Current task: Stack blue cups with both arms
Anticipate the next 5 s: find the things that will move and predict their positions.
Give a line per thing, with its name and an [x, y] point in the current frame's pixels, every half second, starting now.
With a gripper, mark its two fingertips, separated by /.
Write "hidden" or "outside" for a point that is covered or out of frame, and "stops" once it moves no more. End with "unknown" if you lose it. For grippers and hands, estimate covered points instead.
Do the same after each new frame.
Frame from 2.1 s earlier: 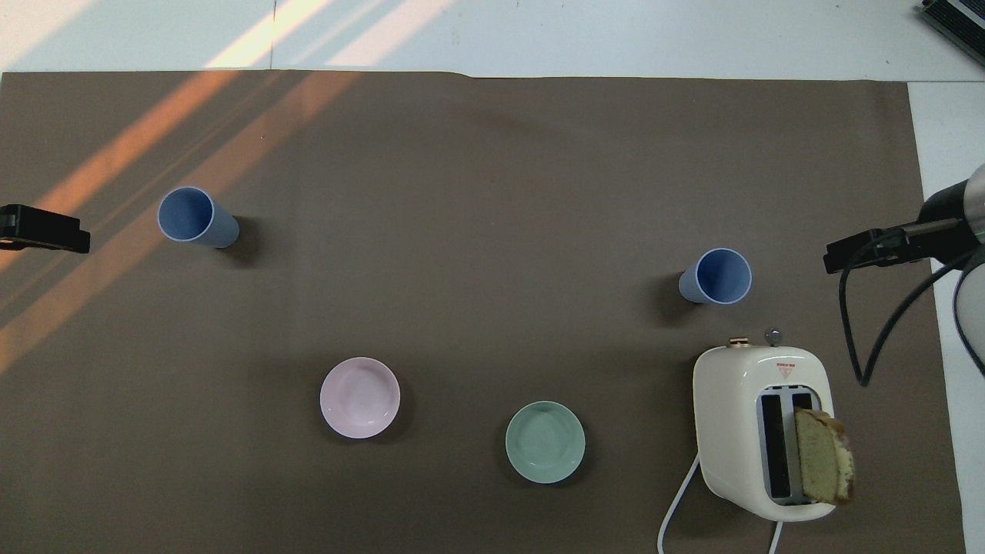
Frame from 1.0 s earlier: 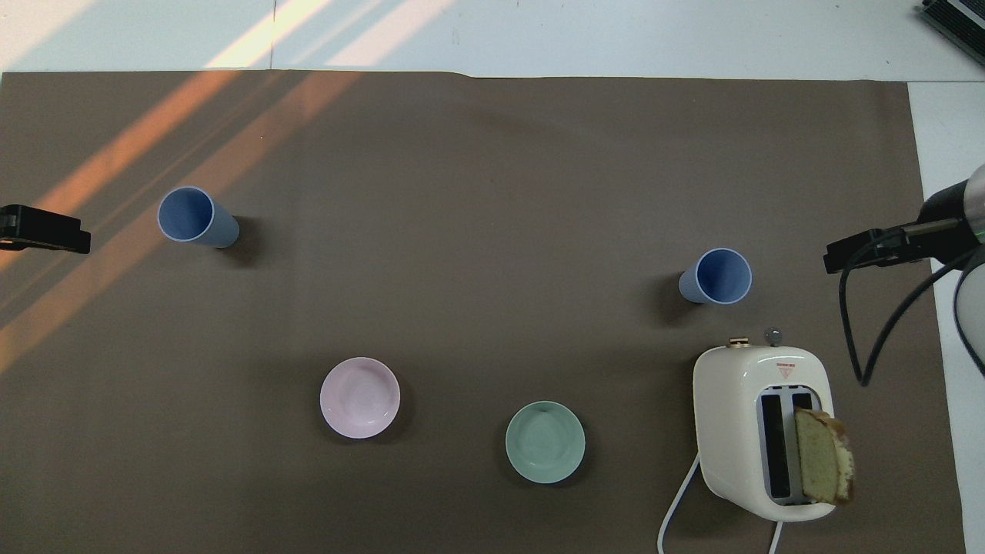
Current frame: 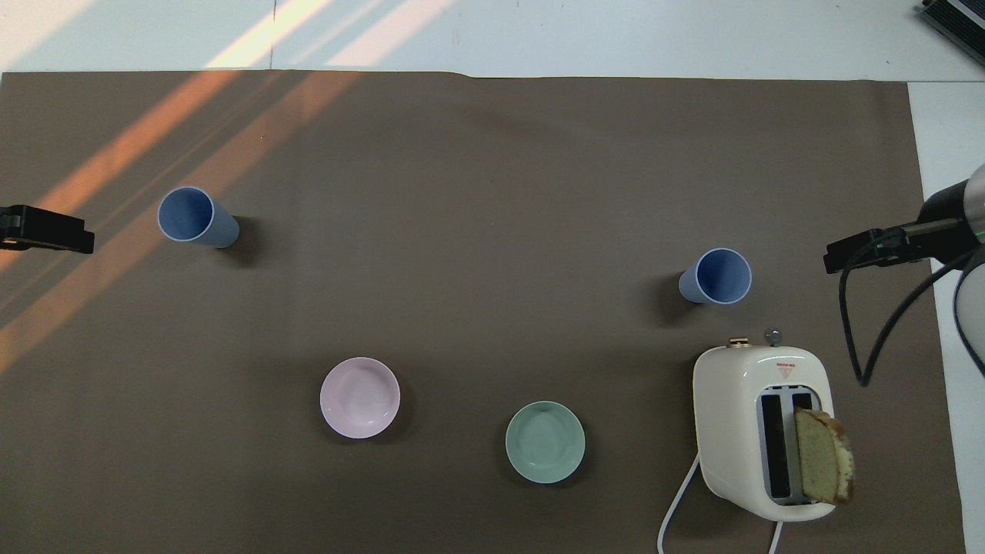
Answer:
blue cup: [197, 217] [197, 217] [197, 217] [197, 217] [197, 217] [197, 217] [197, 217] [200, 223] [273, 234] [379, 257] [436, 282]
robot's left gripper: [82, 241]/outside [85, 241]/outside [101, 219]/[19, 212] [143, 211]/[70, 205] [166, 205]/[101, 199] [166, 202]/[113, 199] [184, 215]/[147, 214] [180, 226]/[178, 226] [253, 234]/[251, 234] [365, 257]/[363, 257] [419, 282]/[417, 282]

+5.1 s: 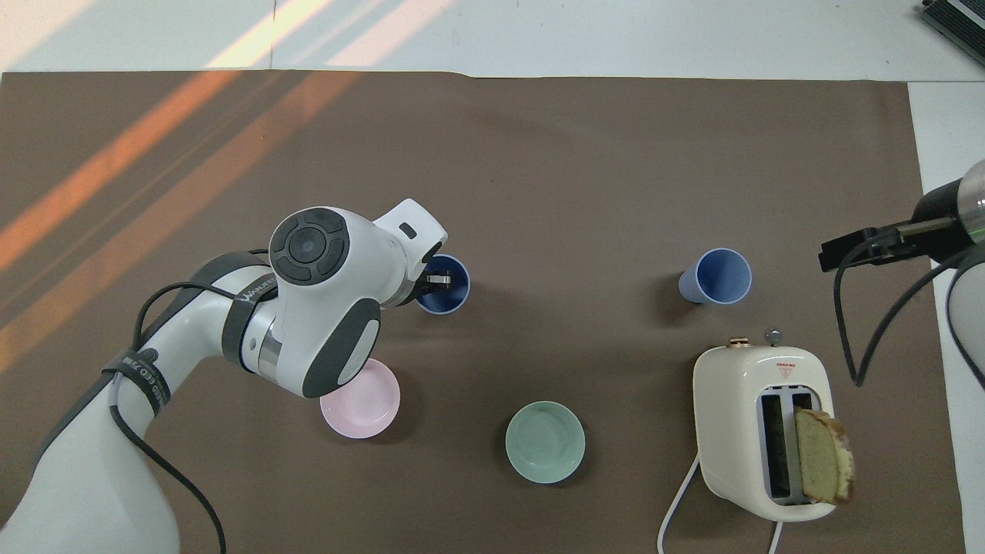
blue cup: [716, 277] [716, 277] [716, 277] [716, 277] [714, 276] [705, 264] [613, 244] [515, 258] [458, 271] [446, 276] [446, 278]
robot's left gripper: [421, 284]/[419, 284] [440, 276]/[401, 277] [344, 247]/[282, 244] [180, 233]/[107, 223] [99, 230]/[18, 221] [96, 232]/[16, 224] [114, 235]/[34, 228] [103, 232]/[22, 227] [67, 234]/outside stops
robot's right gripper: [901, 251]/[824, 262] [886, 253]/[813, 264] [816, 261]/[755, 271] [762, 266]/[708, 275] [746, 271]/[717, 276] [723, 266]/[721, 266] [650, 250]/[648, 249] [538, 269]/[535, 268] [475, 285]/[473, 285] [480, 281]/[478, 281] [481, 279]/[467, 277]

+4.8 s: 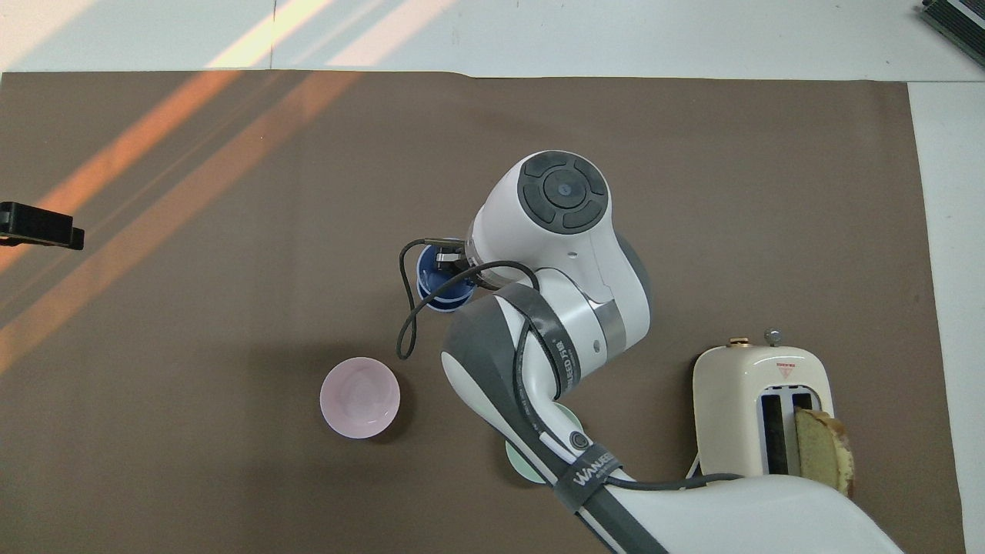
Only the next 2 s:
robot's right gripper: [476, 279]/[473, 278] [500, 278]/[451, 270] [637, 252]/[563, 240] [833, 238]/[748, 243] [914, 241]/[827, 240]

